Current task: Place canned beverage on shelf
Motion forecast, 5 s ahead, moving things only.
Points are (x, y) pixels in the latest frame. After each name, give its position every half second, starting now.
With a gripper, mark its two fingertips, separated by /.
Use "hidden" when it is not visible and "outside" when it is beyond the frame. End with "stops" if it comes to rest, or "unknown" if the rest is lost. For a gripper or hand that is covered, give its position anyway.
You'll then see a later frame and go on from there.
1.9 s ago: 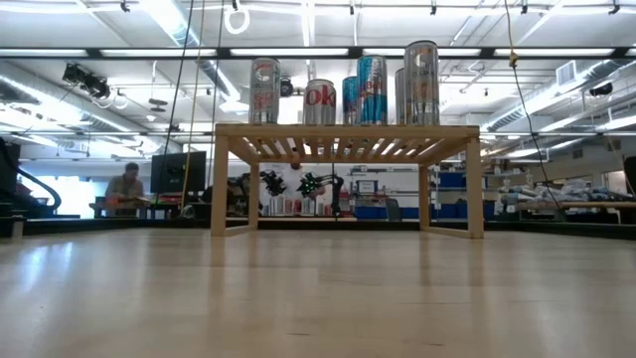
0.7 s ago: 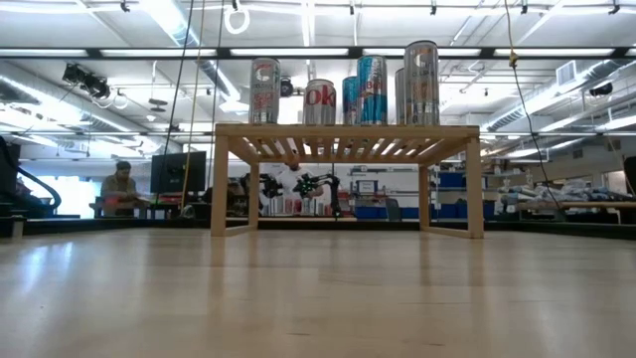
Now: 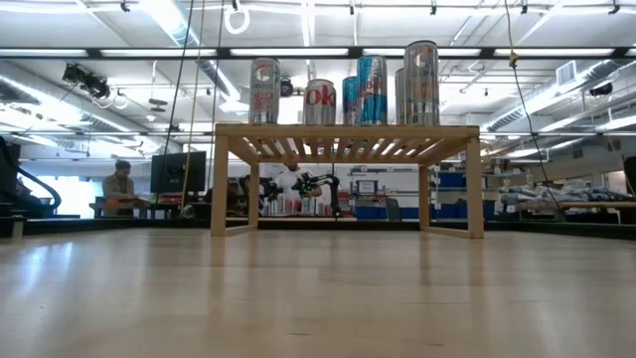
silver Diet Coke can: hidden hidden hidden hidden (160, 15) (231, 46) (253, 67) (254, 77) (253, 81) (251, 86) (252, 87)
left gripper: outside outside outside outside outside (223, 25)/(260, 19) (247, 59)/(270, 37) (250, 71)/(269, 47) (248, 74)/(266, 49) stops

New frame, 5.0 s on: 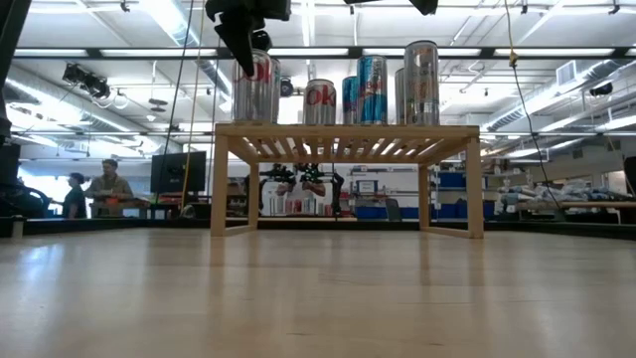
left gripper: (250, 78)/(266, 50) (261, 52)/(267, 29) outside outside outside outside outside outside outside outside outside
right gripper: outside outside outside outside outside outside outside (248, 7)/(229, 1) (260, 27)/(225, 3) (244, 21)/(230, 4) (233, 9)/(219, 4)

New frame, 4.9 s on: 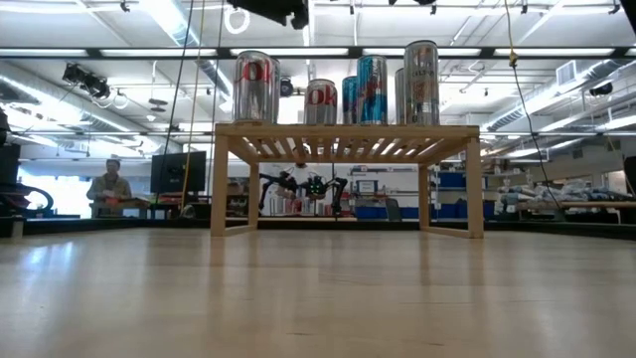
silver Diet Coke can: (254, 87) (254, 87) (254, 87) (254, 87) (254, 87) (254, 87) (257, 86) (272, 81) (293, 82) (316, 85) (319, 87)
right gripper: (229, 3)/(219, 0) (251, 33)/(221, 21) (267, 59)/(226, 43) (278, 76)/(238, 61) (275, 87)/(239, 71) (272, 90)/(239, 76) (274, 85)/(242, 73) (289, 70)/(256, 61) (310, 70)/(277, 62) (332, 75)/(301, 66) (336, 82)/(304, 72)

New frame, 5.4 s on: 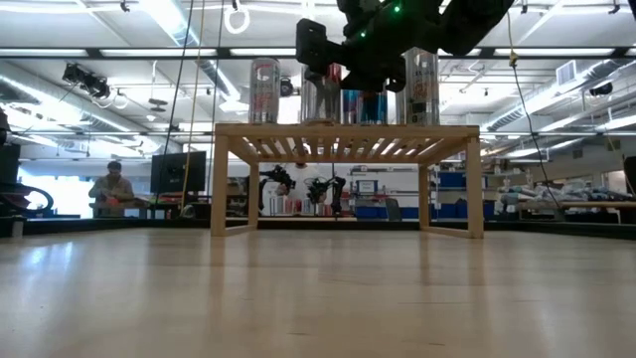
right gripper: (338, 86)/(306, 76) (334, 84)/(302, 74) (330, 83)/(298, 74) (334, 84)/(301, 77) (340, 77)/(303, 71) (335, 59)/(297, 54) (330, 42)/(290, 37) (330, 56)/(297, 52) (328, 72)/(302, 68) (325, 83)/(305, 80) outside

